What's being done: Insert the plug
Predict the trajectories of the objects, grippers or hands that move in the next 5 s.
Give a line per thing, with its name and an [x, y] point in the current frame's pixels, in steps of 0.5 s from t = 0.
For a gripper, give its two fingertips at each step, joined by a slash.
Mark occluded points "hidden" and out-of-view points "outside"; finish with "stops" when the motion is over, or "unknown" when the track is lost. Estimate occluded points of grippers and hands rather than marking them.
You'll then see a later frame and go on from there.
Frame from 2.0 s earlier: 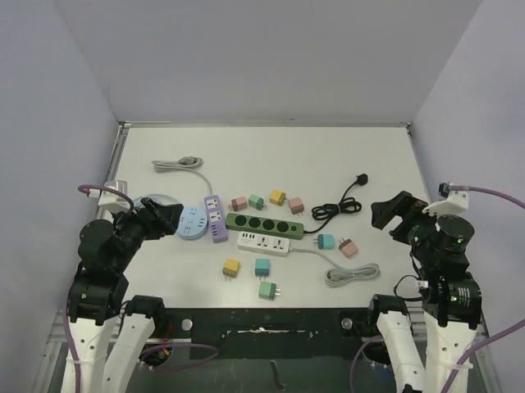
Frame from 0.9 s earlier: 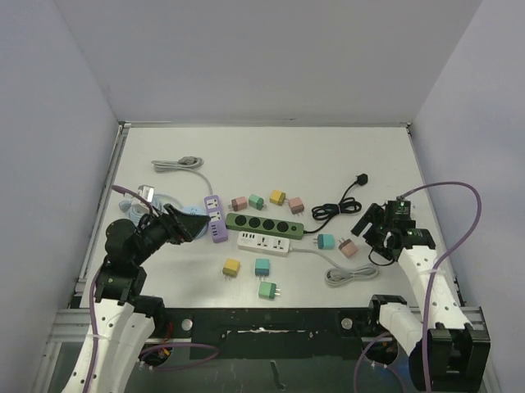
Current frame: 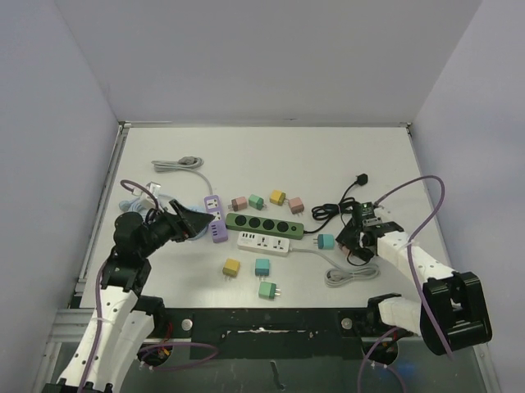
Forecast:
pink plug adapter: [347, 248] hidden hidden hidden hidden [256, 213] [254, 214] [271, 202] [289, 216] [284, 221] [281, 215]
robot's left gripper: [202, 219]/[213, 216] [238, 235]/[248, 231] [259, 234]/[269, 233] [255, 227]/[263, 227] [257, 224]/[259, 224] [256, 217]/[256, 217] [255, 217]/[254, 216] [233, 220]/[239, 216] [193, 218]/[211, 216] [177, 226]/[198, 224] [165, 218]/[186, 214]
robot's right gripper: [340, 244]/[352, 252] [303, 223]/[315, 226] [263, 227]/[274, 231] [254, 223]/[264, 229] [245, 221]/[263, 233] [256, 216]/[268, 220] [253, 211]/[255, 213] [266, 201]/[271, 200] [287, 220]/[292, 215] [281, 221]/[283, 215] [281, 219]/[282, 213]

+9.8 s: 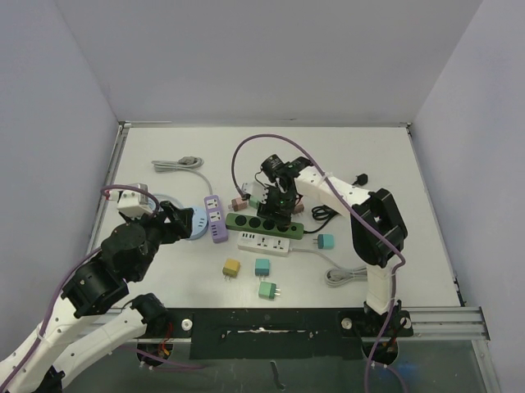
pink plug adapter: [239, 204] [239, 204] [239, 204] [239, 204] [239, 204] [239, 204] [239, 204] [239, 202] [241, 190] [256, 202] [267, 223]
robot's left gripper: [170, 211]/[192, 209] [171, 210]/[193, 207] [171, 210]/[193, 208] [172, 211]/[194, 209] [185, 212]/[211, 210] [215, 212]/[235, 211] [228, 194]/[244, 198] [233, 205]/[243, 209] [236, 197]/[241, 199] [260, 215]/[264, 218] [269, 233]/[271, 237]
robot's right gripper: [280, 225]/[282, 213] [282, 225]/[284, 218] [283, 226]/[283, 220] [283, 228]/[283, 223] [276, 217]/[284, 200] [290, 213]/[306, 204] [291, 221]/[306, 217] [288, 223]/[301, 219] [286, 223]/[298, 219] [272, 222]/[283, 213] [264, 231]/[271, 219]

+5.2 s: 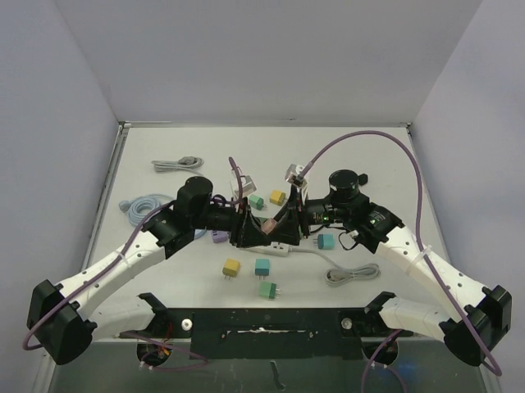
pink plug adapter: [268, 226] [267, 225] [267, 216] hidden hidden [269, 218] stops
robot's left gripper: [269, 236]/[270, 241] [252, 226]/[261, 237] [198, 220]/[216, 223] [193, 223]/[211, 224] stops
robot's right gripper: [266, 238]/[268, 227] [267, 232]/[267, 226] [264, 219]/[266, 213] [264, 220]/[264, 215] [265, 220]/[266, 215] [267, 219]/[268, 213] [266, 222]/[266, 216] [266, 221]/[266, 215] [267, 220]/[267, 214] [273, 218]/[274, 212] [273, 219]/[273, 213]

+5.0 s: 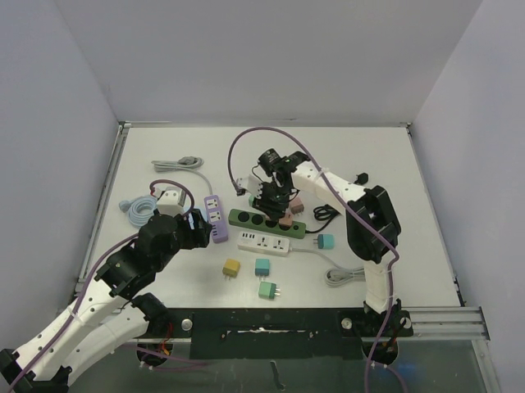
robot's left gripper: [192, 224]/[210, 225] [191, 223]/[209, 224] [190, 223]/[209, 224] [191, 224]/[210, 225] [196, 226]/[215, 227] [198, 227]/[217, 228] [198, 227]/[217, 228] [200, 228]/[218, 227] [198, 226]/[217, 224] [197, 227]/[216, 225] [210, 226]/[229, 225]
robot's right gripper: [273, 219]/[273, 213] [272, 221]/[273, 215] [271, 222]/[272, 216] [267, 223]/[271, 213] [266, 203]/[273, 189] [272, 222]/[274, 215] [271, 220]/[273, 215] [272, 222]/[273, 217] [271, 222]/[273, 216] [275, 196]/[290, 183] [318, 240]/[338, 243]

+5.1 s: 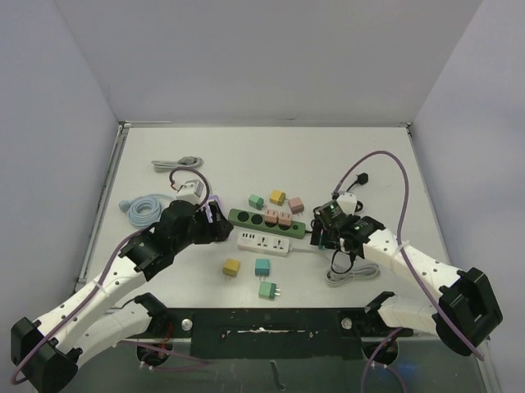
teal plug adapter: [325, 242] [325, 242] [310, 237] [285, 230] [263, 225] [260, 236] [260, 232] [256, 216] hidden [252, 221] [250, 223]
robot's left gripper: [213, 226]/[232, 225] [218, 225]/[235, 223] [223, 223]/[240, 221] [239, 213]/[251, 209] [247, 216]/[260, 213] [258, 231]/[263, 230] [257, 228]/[260, 228] [249, 213]/[252, 212] [245, 209]/[249, 207] [247, 223]/[251, 222] [249, 226]/[251, 226]
robot's right gripper: [316, 240]/[337, 244] [319, 239]/[333, 242] [316, 236]/[328, 238] [271, 233]/[280, 227] [260, 234]/[264, 221] [261, 244]/[261, 230] [260, 246]/[267, 220] [248, 231]/[266, 217] [243, 214]/[253, 209] [243, 231]/[248, 219] [242, 238]/[251, 215]

